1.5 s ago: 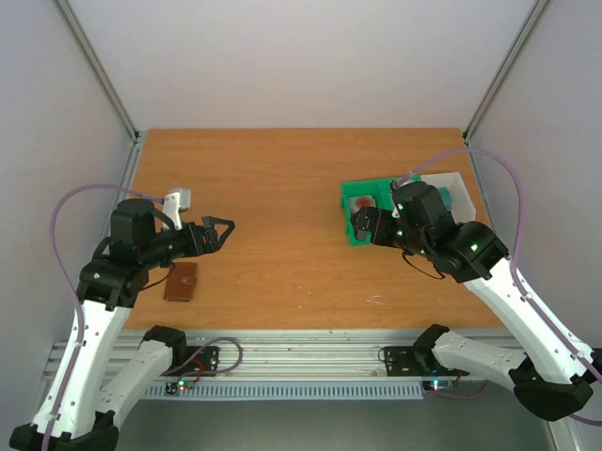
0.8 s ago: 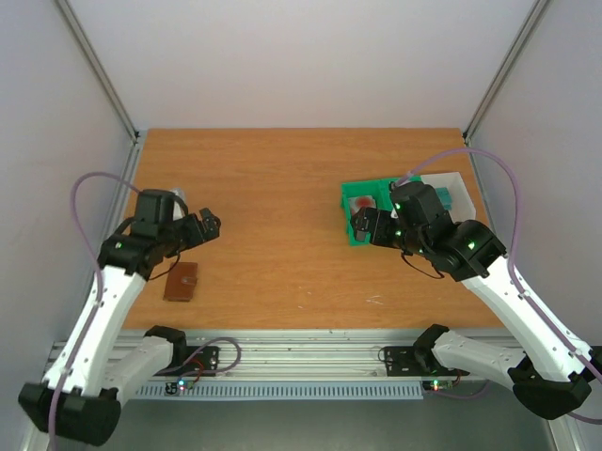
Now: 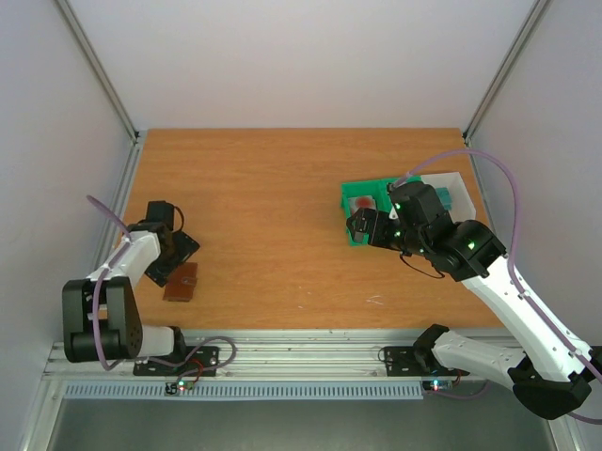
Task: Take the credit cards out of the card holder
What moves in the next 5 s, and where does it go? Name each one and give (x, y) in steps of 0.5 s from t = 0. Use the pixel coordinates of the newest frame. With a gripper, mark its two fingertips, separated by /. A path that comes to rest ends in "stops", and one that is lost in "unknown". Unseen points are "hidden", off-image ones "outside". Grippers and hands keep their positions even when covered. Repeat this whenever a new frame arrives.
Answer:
brown leather card holder: (181, 282) (204, 280) (227, 279) (239, 278) (247, 280) (255, 283) (255, 283) (272, 279) (279, 278) stops
robot's left gripper: (165, 278)/(190, 254) (187, 271)/(205, 247) (229, 273)/(247, 253) (214, 270)/(237, 261) (238, 277)/(246, 274) (242, 275)/(251, 270) (239, 277)/(246, 274) (257, 277)/(257, 277) (264, 277)/(264, 277) stops
robot's right gripper: (348, 232)/(384, 223) (350, 231)/(386, 222) (351, 232)/(387, 223) (352, 235)/(389, 226) (354, 237)/(390, 229) (350, 242)/(386, 232) (344, 247)/(378, 237) (332, 259)/(347, 255) (295, 276)/(304, 270) (278, 278)/(285, 272) (279, 278)/(284, 274)

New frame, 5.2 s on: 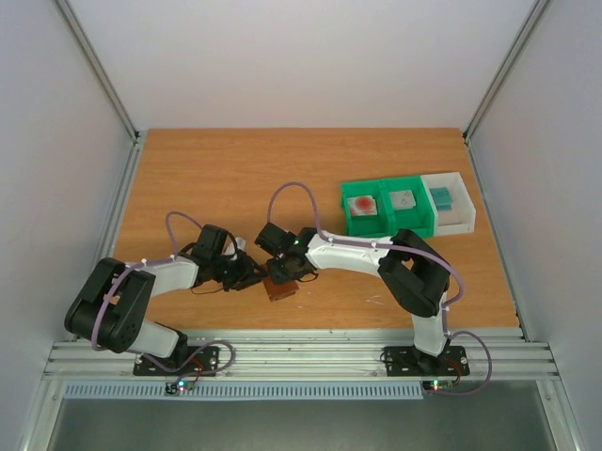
brown leather card holder: (279, 279) (279, 279) (279, 278) (279, 276) (274, 279) (275, 282) (282, 282) (288, 282) (292, 281) (296, 280) (298, 280)
robot's left gripper: (261, 279)/(267, 275) (262, 279)/(267, 275) (258, 280)/(268, 272) (251, 270)/(268, 262) (250, 282)/(267, 273) (250, 284)/(266, 276) (251, 286)/(265, 279) (254, 284)/(264, 279) (263, 280)/(268, 277) (270, 272)/(270, 272) (273, 273)/(273, 273)
robot's right gripper: (281, 277)/(284, 275) (284, 275)/(284, 275) (292, 270)/(292, 270) (285, 266)/(285, 266) (282, 270)/(282, 270) (286, 267)/(286, 267) (323, 281)/(323, 281) (326, 280)/(326, 280) (326, 279)/(326, 279) (323, 279)/(331, 275) (302, 270)/(314, 265)

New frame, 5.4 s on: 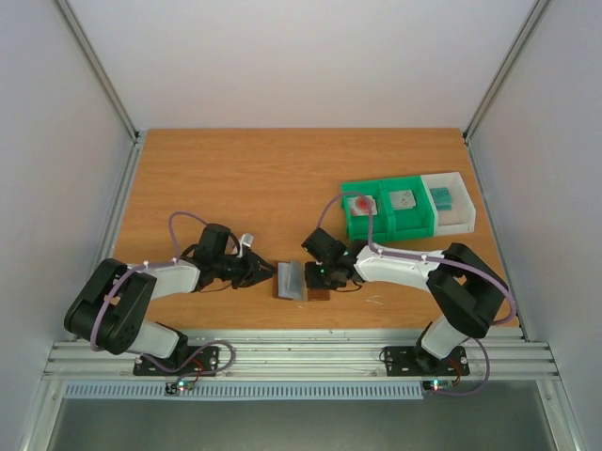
robot's left gripper: (272, 274)/(275, 271) (273, 275)/(280, 268) (277, 271)/(277, 271) (276, 274)/(276, 274) (275, 276)/(275, 276) (273, 277)/(275, 276) (267, 283)/(271, 281) (261, 285)/(262, 284) (259, 273)/(266, 270) (271, 280)/(273, 279) (271, 284)/(273, 283)
robot's right gripper: (309, 285)/(314, 282) (308, 284)/(312, 282) (302, 286)/(315, 280) (287, 276)/(305, 269) (319, 290)/(327, 287) (311, 276)/(318, 273) (293, 280)/(299, 278) (298, 287)/(303, 285) (295, 286)/(299, 285) stops

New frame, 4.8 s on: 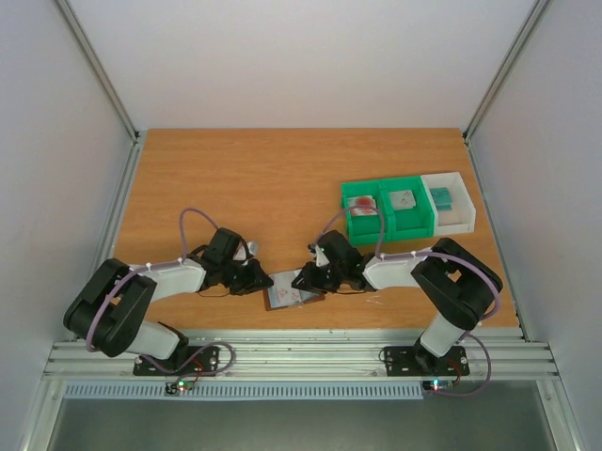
white patterned credit card: (284, 289) (286, 288) (291, 286) (299, 282) (307, 279) (309, 275) (306, 270) (296, 278) (293, 283) (294, 270) (294, 229)
robot's left gripper: (270, 285)/(272, 284) (271, 284)/(273, 283) (271, 283)/(273, 283) (273, 282)/(275, 281) (273, 282)/(275, 281) (273, 282)/(276, 281) (265, 269)/(276, 266) (273, 264)/(280, 266) (277, 273)/(277, 273) (279, 261)/(279, 261) (277, 225)/(277, 225)
robot's right gripper: (293, 288)/(297, 286) (295, 286)/(296, 285) (300, 282)/(300, 282) (309, 278)/(309, 278) (313, 277)/(313, 277) (317, 270)/(317, 270) (312, 267)/(312, 267) (303, 277)/(303, 277) (301, 278)/(301, 278) (301, 268)/(306, 258) (307, 240)/(316, 238)

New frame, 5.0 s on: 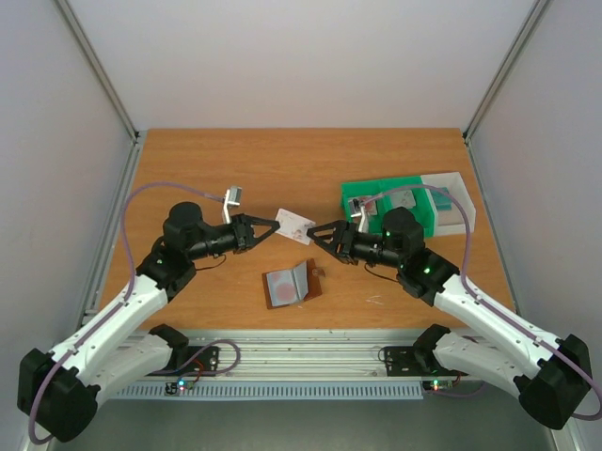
white patterned credit card: (294, 226) (292, 216) (291, 217) (308, 207) (350, 198) (399, 191) (407, 190) (401, 192) stops
robot's left gripper: (277, 224)/(277, 224) (273, 216)/(273, 216) (272, 218)/(273, 216) (258, 235)/(274, 229) (240, 248)/(266, 252) (236, 251)/(263, 260) (236, 249)/(264, 256) (239, 243)/(267, 247) (244, 241)/(271, 244) (246, 240)/(272, 242) (245, 246)/(271, 247)
robot's right gripper: (307, 239)/(316, 237) (304, 230)/(307, 230) (305, 227)/(305, 227) (319, 217)/(319, 217) (356, 203)/(356, 203) (409, 189)/(409, 189) (415, 187)/(415, 187) (405, 188)/(405, 188) (402, 191)/(403, 191) (407, 189)/(410, 189) (407, 186)/(412, 186)

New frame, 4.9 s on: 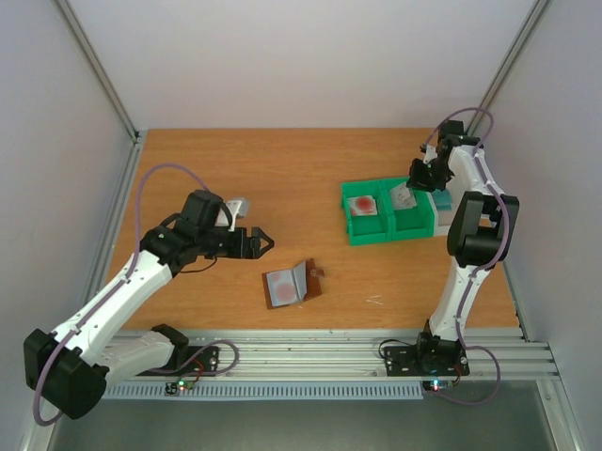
robot's left gripper: (246, 243)/(271, 245) (244, 258)/(269, 257) (242, 260)/(268, 258) (245, 266)/(267, 263) (253, 272)/(272, 267) (254, 276)/(272, 269) (253, 274)/(272, 268) (255, 275)/(273, 268) (260, 276)/(273, 270) (265, 278)/(275, 273) (273, 277)/(276, 275)
robot's right gripper: (407, 186)/(411, 186) (406, 185)/(409, 185) (403, 193)/(406, 193) (390, 190)/(394, 190) (349, 224)/(353, 223) (307, 262)/(311, 260) (291, 278)/(296, 275) (293, 287)/(298, 283) (290, 288)/(290, 288) (285, 288)/(285, 288) (285, 290)/(288, 288)

